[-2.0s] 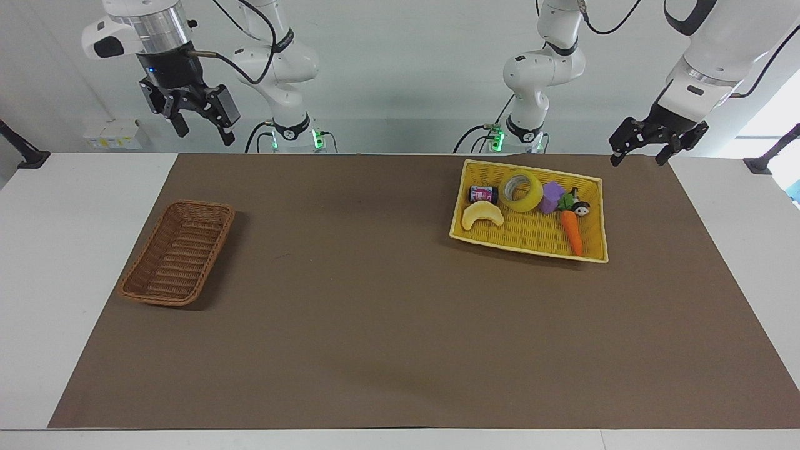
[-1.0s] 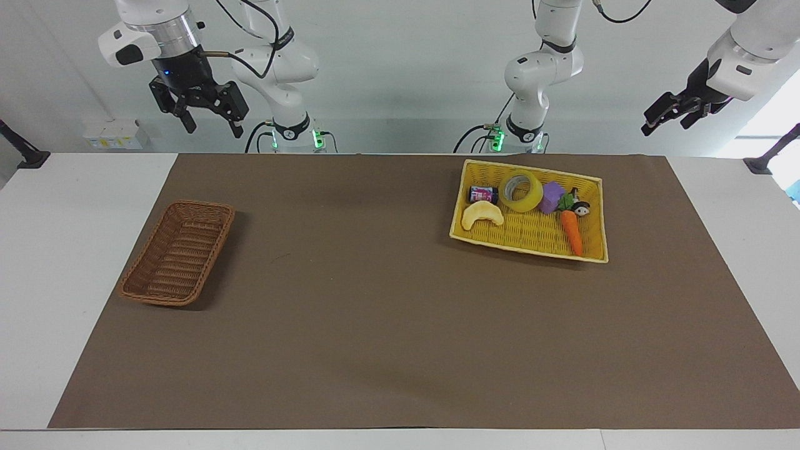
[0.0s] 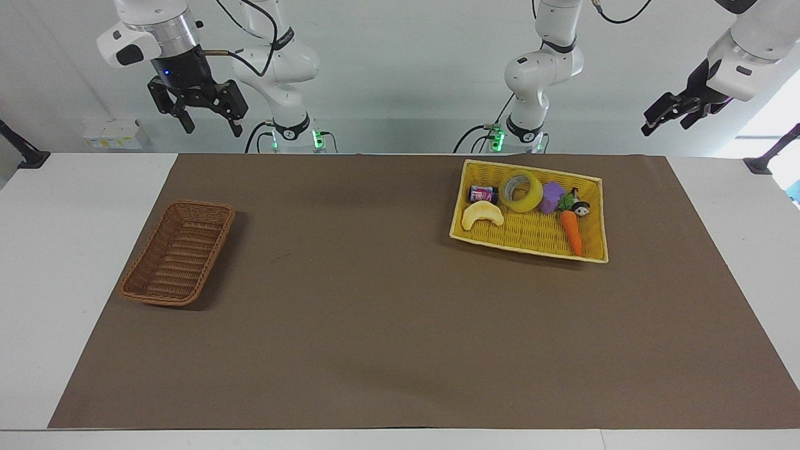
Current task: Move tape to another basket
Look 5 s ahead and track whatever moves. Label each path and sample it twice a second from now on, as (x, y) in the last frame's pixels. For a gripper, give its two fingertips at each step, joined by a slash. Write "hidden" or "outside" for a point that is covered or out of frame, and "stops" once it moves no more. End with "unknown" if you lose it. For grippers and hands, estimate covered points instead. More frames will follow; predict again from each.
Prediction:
robot's left gripper: (647, 132)/(684, 126) (647, 132)/(684, 126) (647, 132)/(684, 126) (647, 132)/(684, 126) (647, 132)/(684, 126) (646, 132)/(682, 126) (575, 132)/(615, 131) (544, 131)/(582, 128) (536, 165)/(569, 161) (522, 189)/(552, 185) (518, 191)/(542, 188)

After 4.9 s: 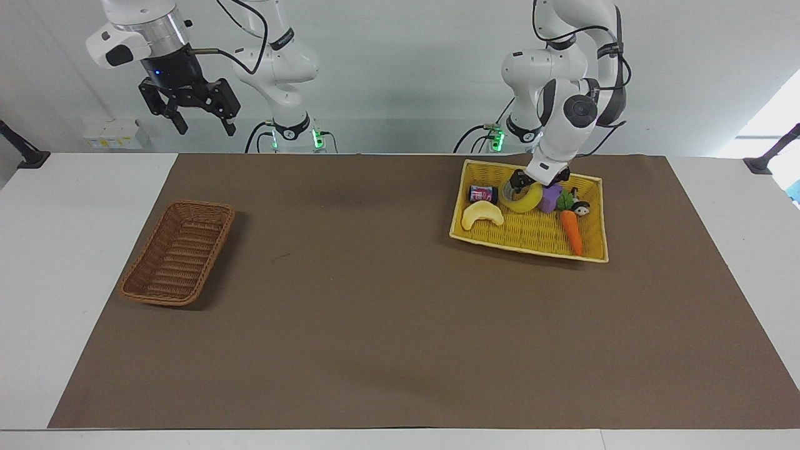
yellow tape roll: (521, 193) (521, 183) (519, 179) (502, 186) (454, 172) (408, 154) (387, 144) (380, 147) (374, 150) (344, 166) (274, 199)
robot's left gripper: (517, 193)/(545, 189) (527, 185)/(535, 184) (539, 180)/(547, 179) (510, 191)/(517, 191) (461, 180)/(467, 181) (416, 162)/(423, 164) (394, 153)/(401, 155) (388, 155)/(396, 157) (386, 155)/(396, 158) (380, 143)/(402, 152) (402, 145)/(425, 152)
robot's right gripper: (186, 131)/(231, 132) (186, 131)/(231, 132) (186, 131)/(231, 132) (210, 135)/(255, 130) (297, 159)/(335, 142) (351, 163)/(377, 143) (361, 161)/(381, 140) (358, 151)/(370, 137) (358, 150)/(369, 138) (329, 164)/(340, 154) (253, 196)/(270, 188)

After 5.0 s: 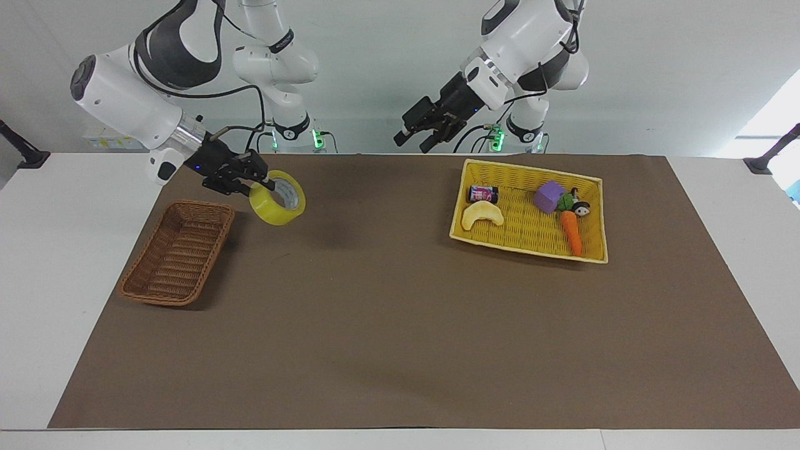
yellow tape roll: (278, 198) (223, 214) (202, 220) (190, 229) (185, 237) (175, 246) stops
robot's left gripper: (398, 143)/(421, 150) (485, 181)/(513, 184) (551, 188)/(589, 188) (596, 171)/(639, 170) (625, 168)/(667, 165) (630, 167)/(672, 164) (632, 164)/(675, 162) stops
robot's right gripper: (258, 195)/(274, 187) (204, 211)/(219, 203) (175, 215)/(189, 207) (167, 232)/(180, 223) (165, 239)/(182, 225) (146, 246)/(175, 230) (141, 228)/(183, 221) (174, 184)/(218, 184) (191, 153)/(237, 159) (168, 127)/(211, 131) (168, 132)/(212, 135)

